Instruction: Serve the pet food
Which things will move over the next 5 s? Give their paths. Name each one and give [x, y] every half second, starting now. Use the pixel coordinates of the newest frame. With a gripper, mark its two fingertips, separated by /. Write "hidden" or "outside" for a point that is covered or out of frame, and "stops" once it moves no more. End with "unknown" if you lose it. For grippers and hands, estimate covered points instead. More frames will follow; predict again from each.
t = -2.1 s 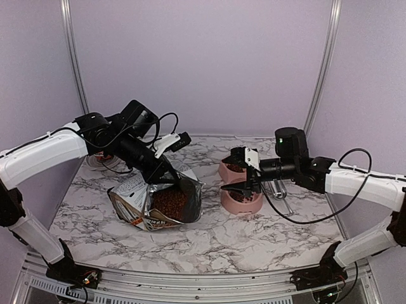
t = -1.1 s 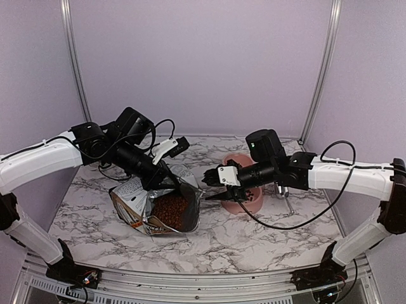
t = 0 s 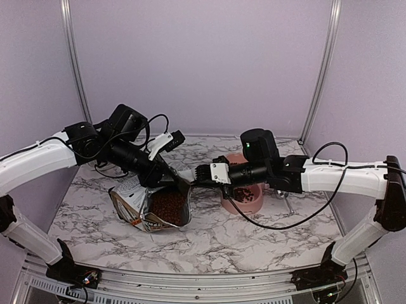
dog food bag: [152, 200] [151, 196] [160, 190] [167, 187] [169, 184] [170, 180] [173, 176] [173, 182] [172, 185] stops
robot's left gripper: [174, 177]/[178, 182] [149, 142]/[160, 161] [141, 141]/[152, 164] [153, 155]/[161, 176] [142, 150]/[150, 173] [151, 172]/[154, 177] [137, 149]/[137, 149] [135, 152]/[135, 153] [134, 157]/[134, 157] stops
robot's right gripper: [192, 185]/[192, 185] [194, 176]/[194, 176] [204, 158]/[204, 158] [211, 148]/[211, 148] [207, 139]/[207, 139] [206, 138]/[206, 138] [214, 134]/[214, 134] [224, 133]/[229, 117] [213, 153]/[212, 133] [205, 154]/[201, 142] [203, 146]/[202, 145]

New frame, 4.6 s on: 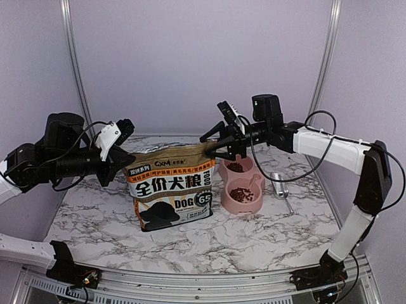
dog food bag: [172, 186] [171, 186] [171, 187] [173, 190] stops
robot's left gripper: [133, 157]/[133, 158] [133, 158]/[133, 158] [131, 118]/[143, 140] [184, 135]/[194, 160] [201, 156]/[207, 171] [202, 162]/[202, 162] [200, 160]/[200, 160] [199, 162]/[199, 162] [186, 155]/[189, 160] [186, 158]/[188, 164] [187, 163]/[187, 164]
robot's right gripper: [205, 153]/[201, 142] [202, 147]/[202, 146] [202, 148]/[202, 148] [212, 157]/[212, 157] [213, 159]/[213, 159] [216, 158]/[216, 158] [215, 162]/[214, 146] [203, 160]/[203, 158] [203, 160]/[203, 160] [204, 159]/[204, 159] [205, 164]/[203, 154]

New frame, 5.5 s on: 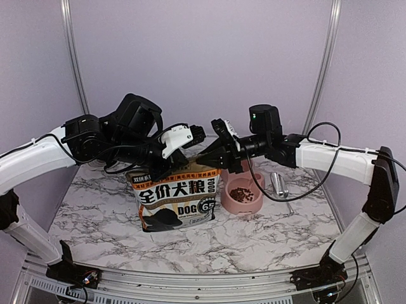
robot's left gripper: [187, 163]/[187, 163] [170, 161]/[171, 163] [164, 157]/[166, 163] [161, 161]/[161, 161] [161, 163]/[162, 163] [161, 165]/[161, 165] [157, 166]/[158, 166] [149, 165]/[150, 167] [144, 155]/[155, 175] [154, 164]/[158, 172] [157, 167]/[157, 168]
robot's right gripper: [197, 161]/[196, 159] [197, 161]/[197, 161] [198, 160]/[198, 160] [200, 161]/[199, 158] [189, 159]/[187, 143] [182, 167]/[181, 158] [180, 163]/[179, 161] [178, 160]/[178, 160] [187, 154]/[187, 153] [190, 156]/[190, 156] [193, 162]/[191, 147]

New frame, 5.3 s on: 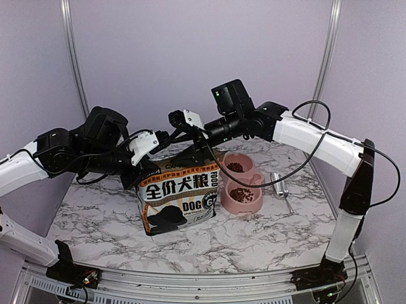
dog food bag: [178, 192] [178, 192] [178, 192] [177, 192] [177, 192] [177, 192] [177, 192] [176, 192] [175, 188] [174, 184] [175, 164]
robot's left gripper: [157, 169]/[157, 169] [155, 169]/[155, 169] [155, 162]/[160, 172] [155, 160]/[158, 167] [153, 154]/[157, 163] [158, 162]/[158, 162] [156, 160]/[156, 161] [154, 158]/[154, 158] [153, 158]/[153, 158] [145, 149]/[148, 152] [103, 121]/[114, 125]
robot's right gripper: [172, 162]/[168, 143] [164, 160]/[164, 160] [165, 161]/[165, 161] [166, 162]/[166, 162] [167, 161]/[167, 161] [169, 160]/[169, 160] [167, 166]/[164, 148] [165, 160]/[165, 160] [178, 156]/[178, 156] [175, 149]/[175, 149] [178, 125]/[178, 125]

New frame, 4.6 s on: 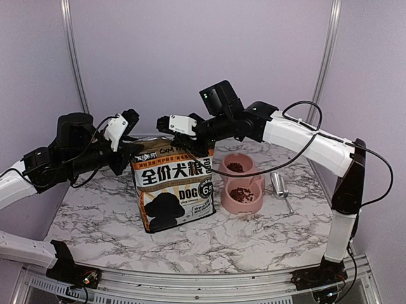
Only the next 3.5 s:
dog food bag: [174, 183] [176, 160] [181, 141] [188, 131] [197, 126] stops
robot's left gripper: [138, 142]/[143, 147] [99, 119]/[109, 124] [93, 119]/[105, 123] [92, 119]/[104, 122] [93, 119]/[104, 122] [92, 118]/[104, 122] [89, 117]/[103, 121] [80, 116]/[108, 121]
robot's right gripper: [174, 143]/[174, 143] [181, 121]/[181, 121] [184, 105]/[184, 105] [193, 98]/[193, 98] [203, 96]/[203, 96] [202, 89]/[209, 80] [206, 67]/[222, 54] [248, 96]/[273, 92]

